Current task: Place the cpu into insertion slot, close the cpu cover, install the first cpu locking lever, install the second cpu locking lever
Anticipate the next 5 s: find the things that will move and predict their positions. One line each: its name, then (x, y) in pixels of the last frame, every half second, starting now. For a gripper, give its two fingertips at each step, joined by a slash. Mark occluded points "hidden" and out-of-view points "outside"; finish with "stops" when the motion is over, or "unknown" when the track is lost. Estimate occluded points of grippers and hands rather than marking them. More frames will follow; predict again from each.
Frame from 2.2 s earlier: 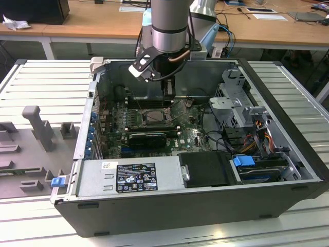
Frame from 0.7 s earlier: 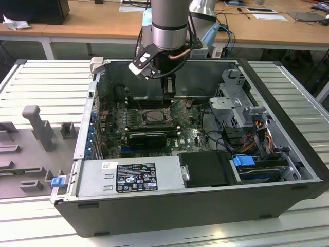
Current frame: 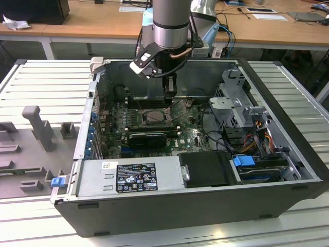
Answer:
gripper: (168, 104)/(168, 104) (168, 104)/(168, 104) (169, 104)/(169, 103) (170, 103)/(170, 103) (172, 102)/(172, 102) (175, 102)/(175, 102) (175, 102)/(175, 102) stops

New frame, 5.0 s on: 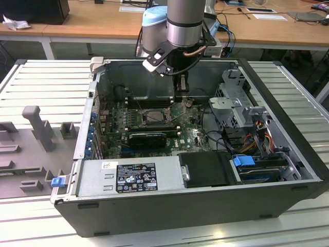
gripper: (178, 102)/(178, 102) (179, 102)/(179, 102) (180, 102)/(180, 102) (183, 103)/(183, 103) (189, 104)/(189, 104) (189, 104)/(189, 104) (191, 105)/(191, 105) (191, 108)/(191, 108) (188, 108)/(188, 107) (185, 107)/(185, 107) (183, 107)/(183, 107)

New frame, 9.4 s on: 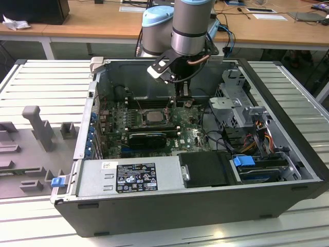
metal CPU socket cover: (169, 107) (169, 107) (169, 107) (168, 107) (168, 107) (168, 107) (166, 107) (160, 110) (156, 114) (155, 116) (155, 116)
gripper: (179, 107)/(179, 107) (179, 107)/(179, 107) (178, 107)/(178, 107) (178, 107)/(178, 107) (177, 107)/(177, 107) (176, 107)/(176, 107) (174, 107)/(174, 107) (173, 107)/(173, 107) (171, 107)/(171, 107) (168, 108)/(168, 108) (164, 111)/(164, 111)

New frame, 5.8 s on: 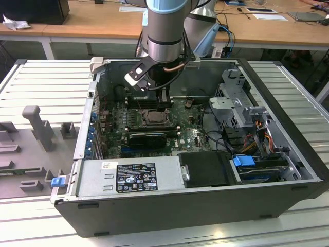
gripper: (161, 112)/(161, 111) (160, 112)/(160, 111) (160, 112)/(160, 111) (159, 112)/(159, 111) (158, 112)/(158, 111) (158, 112)/(158, 111) (156, 112)/(156, 112) (155, 112)/(155, 112) (154, 112)/(154, 112) (153, 111)/(153, 111) (153, 108)/(153, 108)

